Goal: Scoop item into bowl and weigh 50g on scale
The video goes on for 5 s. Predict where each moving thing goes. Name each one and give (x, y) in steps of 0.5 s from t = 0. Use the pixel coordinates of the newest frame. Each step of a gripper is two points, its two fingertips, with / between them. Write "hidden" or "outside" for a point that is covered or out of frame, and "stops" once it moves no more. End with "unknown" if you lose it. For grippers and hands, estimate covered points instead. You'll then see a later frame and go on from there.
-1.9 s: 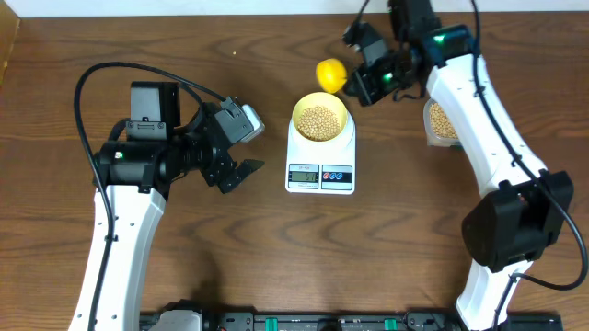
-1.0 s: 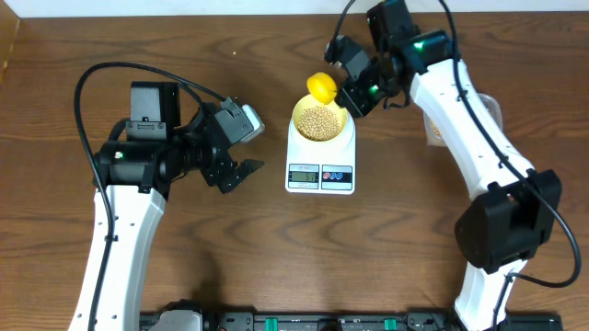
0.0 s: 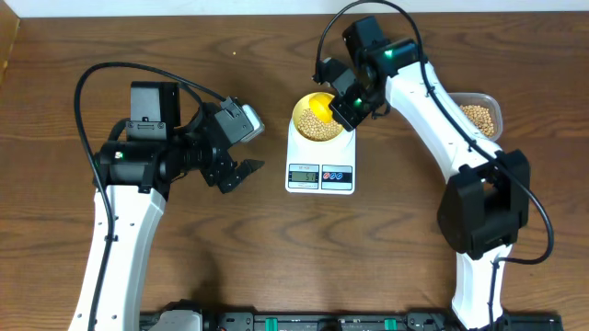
yellow measuring scoop: (327, 110) (328, 110) (328, 110) (324, 114) (318, 117) (314, 121) (319, 119) (325, 111) (330, 106) stops
robot's right gripper: (336, 118)/(336, 118) (338, 117)/(338, 117) (337, 118)/(337, 118) (333, 123)/(333, 123) (329, 128)/(329, 128) (325, 131)/(325, 131) (331, 128)/(331, 128) (338, 119)/(338, 119) stops

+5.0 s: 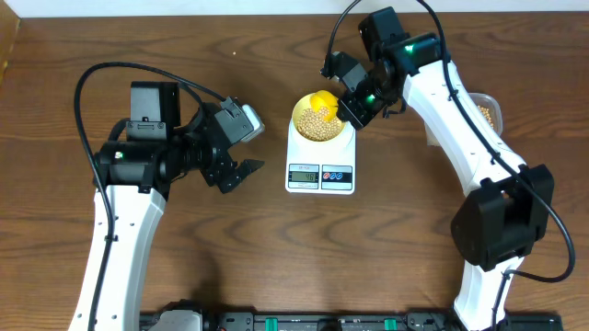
yellow measuring scoop: (329, 108) (323, 106) (326, 106) (327, 104) (328, 102) (341, 90) (334, 97) (329, 103) stops
robot's right gripper: (340, 116)/(340, 116) (333, 115)/(333, 115) (337, 114)/(337, 114) (340, 113)/(340, 113) (340, 111)/(340, 111) (352, 100)/(352, 100) (343, 107)/(343, 107) (339, 111)/(339, 111) stops

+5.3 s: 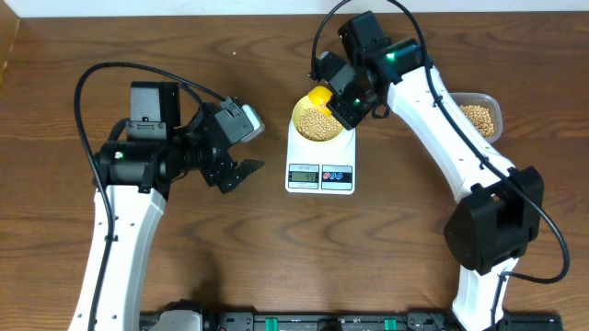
robot's right gripper: (336, 112)/(336, 112) (337, 111)/(337, 111) (339, 111)/(339, 111) (332, 112)/(332, 112) (346, 103)/(346, 103) (345, 105)/(345, 105) (346, 105)/(346, 105) (350, 105)/(350, 105) (341, 112)/(341, 112) (338, 116)/(338, 116) (339, 111)/(339, 111)

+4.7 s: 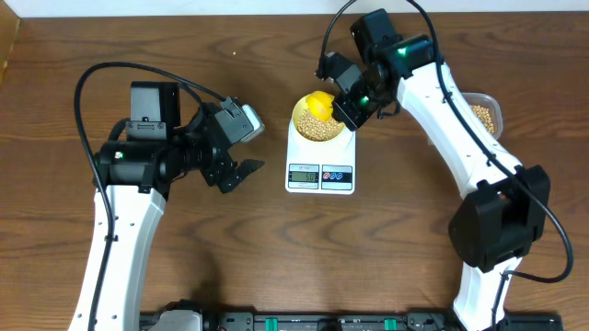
yellow measuring scoop: (326, 108) (335, 95) (395, 74) (472, 81) (485, 96) hidden (472, 111) (472, 115) (471, 121) stops
robot's right gripper: (336, 116)/(336, 116) (346, 103)/(346, 103) (405, 85)/(405, 85) (491, 100)/(491, 100) (486, 112)/(486, 112) (493, 112)/(493, 112) (471, 118)/(471, 118) (470, 116)/(482, 130) (483, 103)/(508, 134) (482, 111)/(509, 138) (483, 112)/(519, 142)

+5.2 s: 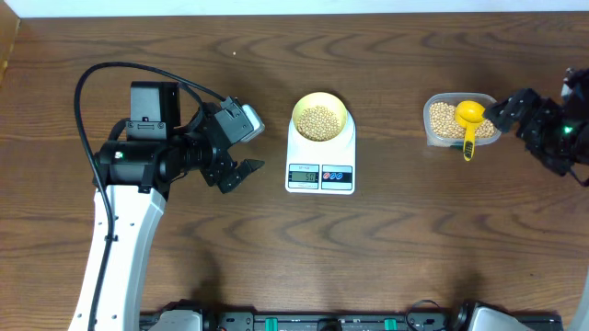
robot's right gripper: (488, 109)/(527, 139) (505, 98)/(548, 125) (524, 86)/(586, 97) (467, 129)/(527, 125) (447, 169)/(504, 164) (439, 186)/(493, 181) stops

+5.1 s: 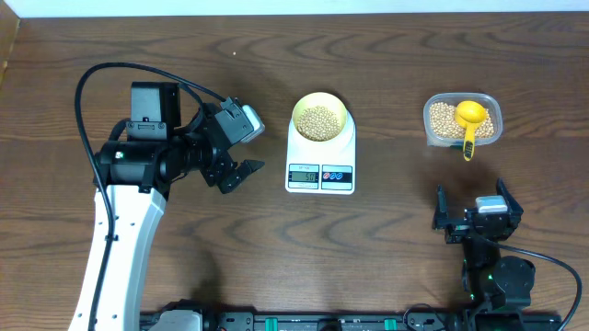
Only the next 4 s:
robot's left gripper: (238, 122)/(260, 162) (237, 118)/(260, 159) (193, 100)/(239, 122) (182, 139)/(230, 150) (176, 166)/(223, 171) (173, 174)/(221, 178) (176, 180)/(223, 183) (177, 185)/(223, 187) (177, 185)/(222, 187)

